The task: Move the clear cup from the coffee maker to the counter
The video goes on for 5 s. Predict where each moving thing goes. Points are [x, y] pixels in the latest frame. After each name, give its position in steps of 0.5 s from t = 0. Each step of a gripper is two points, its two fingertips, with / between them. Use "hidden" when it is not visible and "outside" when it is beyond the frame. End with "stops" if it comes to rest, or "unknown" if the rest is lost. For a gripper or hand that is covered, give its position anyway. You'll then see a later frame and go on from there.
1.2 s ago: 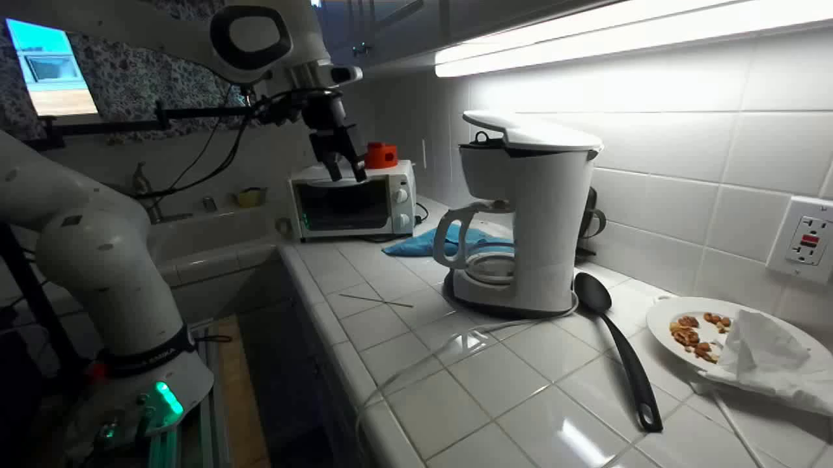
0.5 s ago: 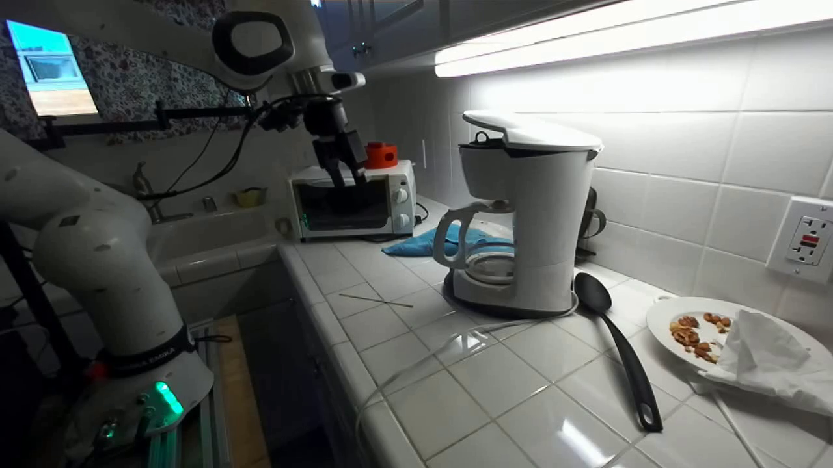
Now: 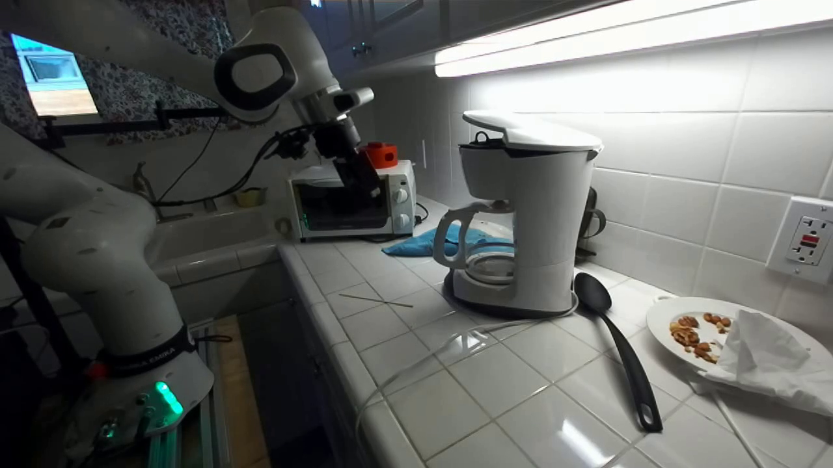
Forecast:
gripper: [381, 207]/[366, 204] [402, 212]/[387, 208] [419, 212]/[402, 209] [423, 211]/[406, 211] [431, 215]/[415, 211] [434, 231]/[420, 224] [439, 232]/[425, 226] [441, 240]/[430, 235] [444, 246]/[438, 243] [444, 246]/[439, 243] [449, 243]/[445, 238]

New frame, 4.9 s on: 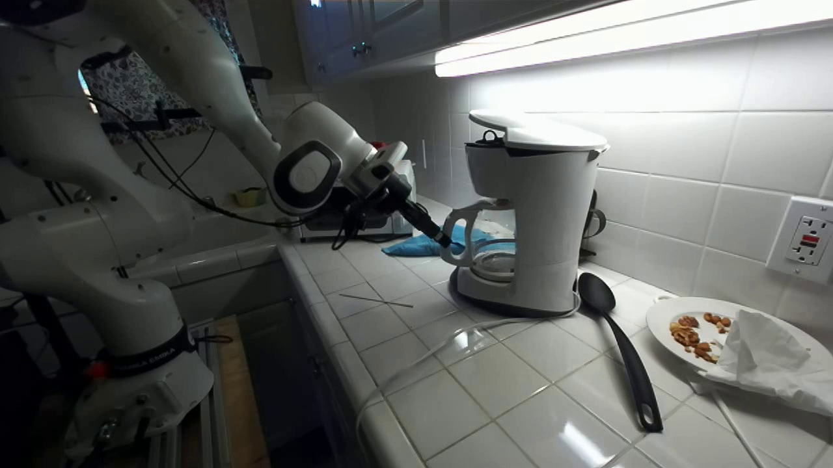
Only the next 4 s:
clear glass carafe with white handle: [489, 241] [491, 231] [485, 218] [471, 222] [460, 224] [453, 225] stops
gripper: [447, 244]/[442, 240] [454, 235]/[449, 229] [448, 225]/[443, 221] [437, 221]/[431, 216] [428, 218]/[422, 213] [424, 219]/[412, 212] [424, 223]/[410, 214] [424, 184]/[406, 181] [419, 171]/[399, 169]

